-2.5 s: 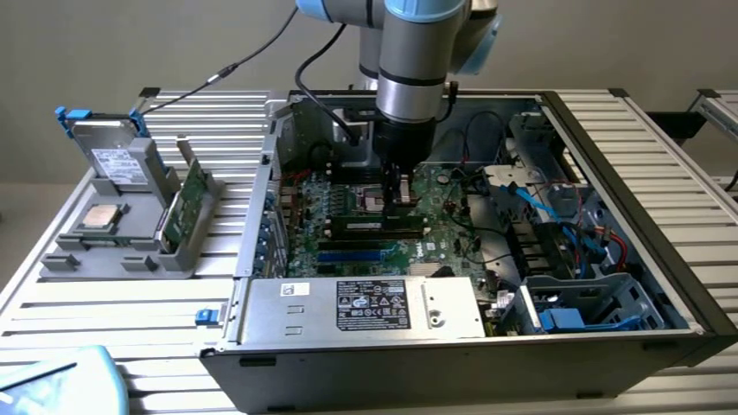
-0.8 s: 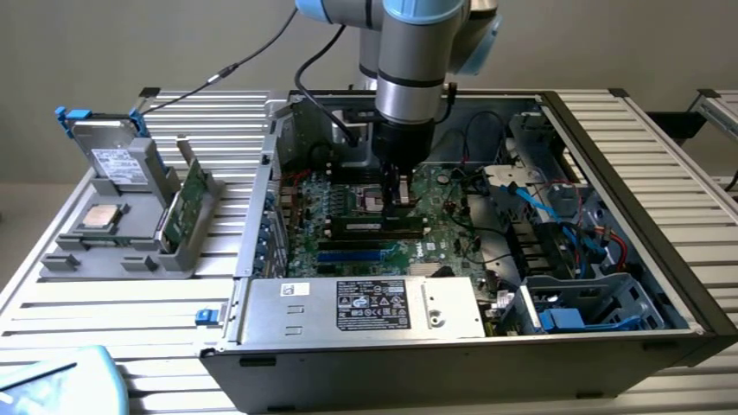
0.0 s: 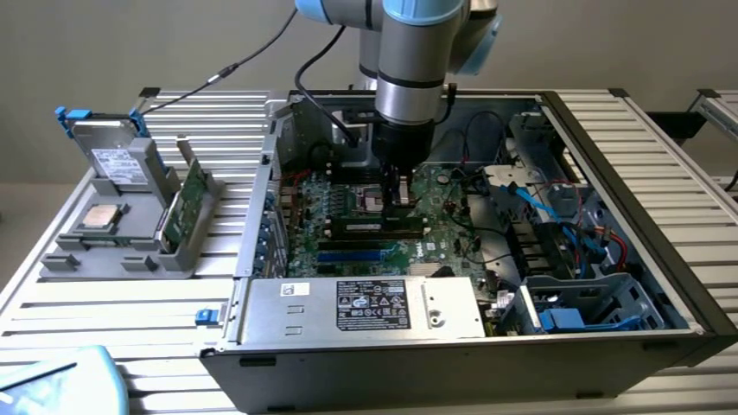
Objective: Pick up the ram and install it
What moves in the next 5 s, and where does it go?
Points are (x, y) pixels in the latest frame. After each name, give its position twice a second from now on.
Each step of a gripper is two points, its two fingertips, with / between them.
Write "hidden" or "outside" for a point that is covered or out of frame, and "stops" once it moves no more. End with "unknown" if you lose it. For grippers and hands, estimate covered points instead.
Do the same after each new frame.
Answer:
gripper: (388, 225)/(388, 227) (388, 225)/(388, 228) (387, 221)/(389, 232) (385, 217)/(389, 233) (382, 211)/(386, 227) (381, 208)/(385, 224) (381, 211)/(384, 222) stops

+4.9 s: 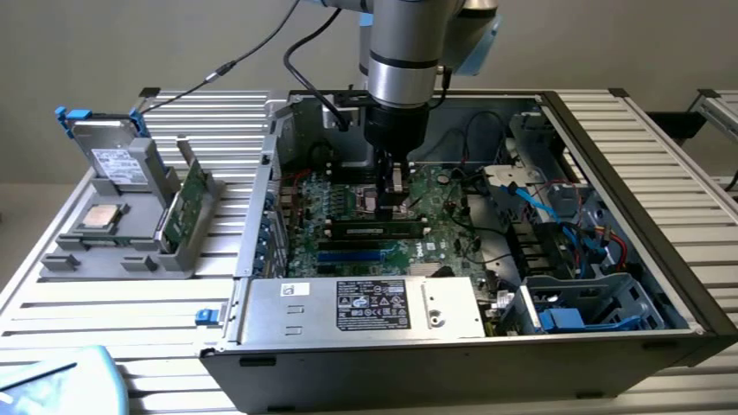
gripper: (382, 216)/(382, 217) (383, 216)/(383, 217) (389, 217)/(389, 217) (398, 218)/(398, 218) (400, 219)/(400, 220) stops

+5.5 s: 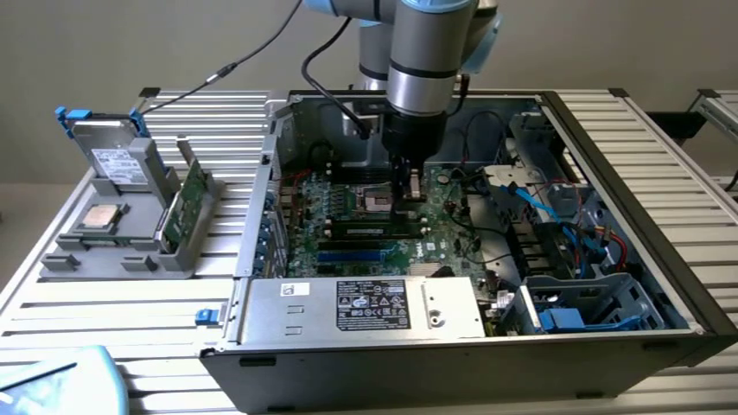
gripper: (398, 221)/(398, 222) (390, 220)/(390, 221) (383, 220)/(383, 220) (377, 220)/(377, 220) (375, 221)/(375, 221) (374, 223)/(375, 223) (374, 222)/(374, 223) (375, 216)/(375, 216) (376, 209)/(376, 209) stops

